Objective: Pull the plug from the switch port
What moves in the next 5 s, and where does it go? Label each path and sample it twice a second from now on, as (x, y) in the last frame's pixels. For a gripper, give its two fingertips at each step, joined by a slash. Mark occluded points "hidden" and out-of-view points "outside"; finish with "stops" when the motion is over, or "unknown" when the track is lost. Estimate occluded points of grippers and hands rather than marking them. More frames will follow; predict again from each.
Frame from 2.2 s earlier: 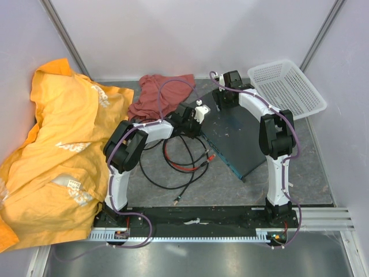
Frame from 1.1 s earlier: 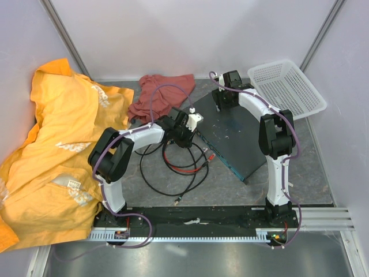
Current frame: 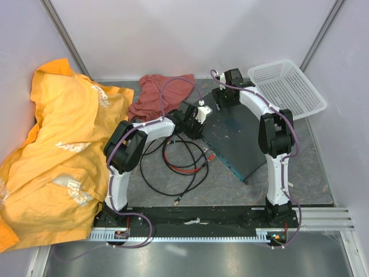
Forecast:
long black cable: (172, 159) (172, 159) (172, 159) (172, 159) (172, 159) (172, 157) (171, 147) stops
coiled black cable: (171, 151) (171, 151) (171, 151) (171, 151) (171, 151) (171, 148) (168, 137) stops
red cable: (183, 151) (183, 151) (183, 151) (183, 151) (183, 151) (183, 149) (183, 141) stops
robot's left gripper: (199, 135)/(201, 137) (199, 136)/(200, 137) (199, 136)/(200, 137) (200, 137)/(201, 137) (200, 137)/(201, 138) (196, 137)/(197, 137) (191, 131)/(191, 131) (198, 120)/(202, 120) (198, 125)/(201, 124) (208, 136)/(211, 137) (208, 135)/(210, 137)
robot's right gripper: (218, 110)/(228, 107) (219, 113)/(229, 109) (218, 138)/(221, 134) (210, 151)/(210, 151) (209, 150)/(209, 150) (209, 150)/(209, 150) (207, 139)/(207, 139) (232, 110)/(236, 108) (228, 119)/(232, 116) (229, 123)/(234, 121) (228, 120)/(233, 118)

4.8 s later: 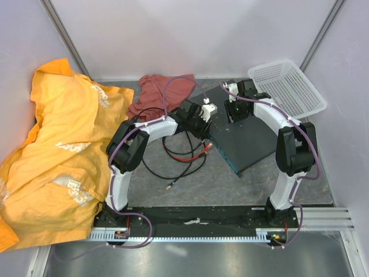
robot's left gripper: (207, 135)/(210, 138) (207, 137)/(210, 139) (207, 138)/(212, 144) (208, 138)/(212, 142) (210, 139)/(213, 142) (212, 142)/(212, 142) (212, 142)/(212, 142) (210, 142)/(210, 142) (204, 141)/(204, 141) (208, 142)/(211, 145) (211, 141)/(214, 145)
robot's right gripper: (228, 122)/(233, 120) (226, 119)/(232, 117) (226, 120)/(231, 119) (228, 121)/(233, 120) (229, 121)/(234, 120) (229, 121)/(234, 120) (234, 131)/(238, 130) (229, 142)/(232, 140) (225, 152)/(227, 150) stops

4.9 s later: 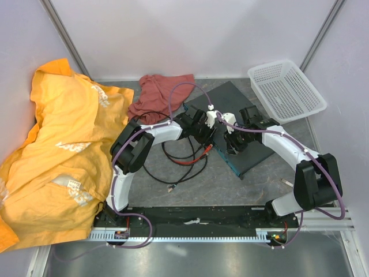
small metal plug module: hidden hidden hidden hidden hidden hidden (240, 136) (264, 160) (283, 179) (279, 176) (279, 176)
robot's left gripper: (211, 141)/(214, 144) (212, 144)/(212, 144) (212, 144)/(212, 144) (211, 143)/(211, 143) (201, 150)/(201, 150) (199, 152)/(199, 152) (212, 135)/(212, 135) (267, 163)/(267, 163) (279, 179)/(279, 179) (274, 155)/(277, 161) (195, 84)/(201, 84)
robot's right gripper: (226, 153)/(228, 150) (224, 159)/(226, 156) (219, 161)/(220, 158) (217, 153)/(218, 151) (215, 150)/(216, 148) (215, 150)/(215, 148) (236, 127)/(243, 120) (305, 102)/(316, 101) (296, 116)/(306, 114) (285, 118)/(300, 116) (238, 118)/(249, 112)

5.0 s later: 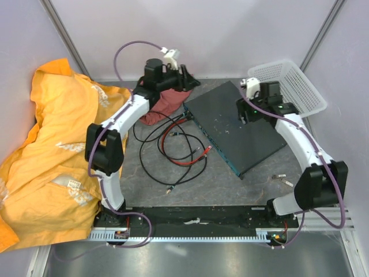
robot's left gripper: (195, 84)/(201, 84) (183, 108)/(188, 107) (180, 111)/(184, 110) (181, 112)/(185, 111) (185, 109)/(189, 108) (181, 112)/(185, 111) (183, 113)/(186, 112) (183, 115)/(187, 113) stops
robot's right gripper: (238, 118)/(249, 112) (216, 124)/(225, 119) (213, 127)/(222, 121) (205, 122)/(214, 117) (204, 123)/(214, 117) (205, 124)/(215, 119) stops

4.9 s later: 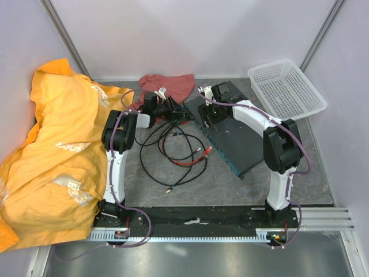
long black cable: (172, 151) (173, 152) (172, 153) (171, 156) (171, 157) (170, 158) (169, 159) (164, 154) (161, 157) (165, 162) (165, 163)
coiled black cable: (168, 141) (169, 142) (169, 145) (168, 148) (169, 152) stops
robot's left gripper: (186, 115)/(188, 112) (186, 113)/(186, 113) (184, 116)/(184, 116) (183, 119)/(183, 118) (182, 120)/(182, 120) (176, 121)/(177, 119) (173, 121)/(173, 121) (161, 104)/(161, 104) (144, 113)/(144, 113) (136, 107)/(142, 107) (165, 107)/(169, 106)

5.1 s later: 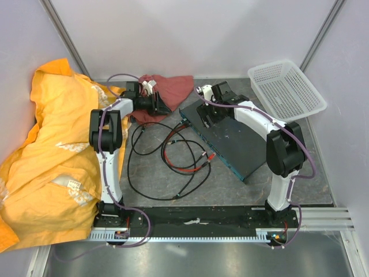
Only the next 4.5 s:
coiled black cable: (170, 152) (170, 152) (170, 152) (170, 152) (170, 152) (170, 152) (170, 152) (170, 153) (170, 154) (171, 159)
robot's left gripper: (167, 113)/(171, 111) (177, 116)/(180, 114) (179, 120)/(181, 119) (183, 122)/(185, 121) (184, 122)/(185, 120) (185, 120)/(185, 120) (184, 120)/(184, 120) (183, 123)/(183, 123) (182, 125)/(182, 125) (181, 128)/(181, 128)

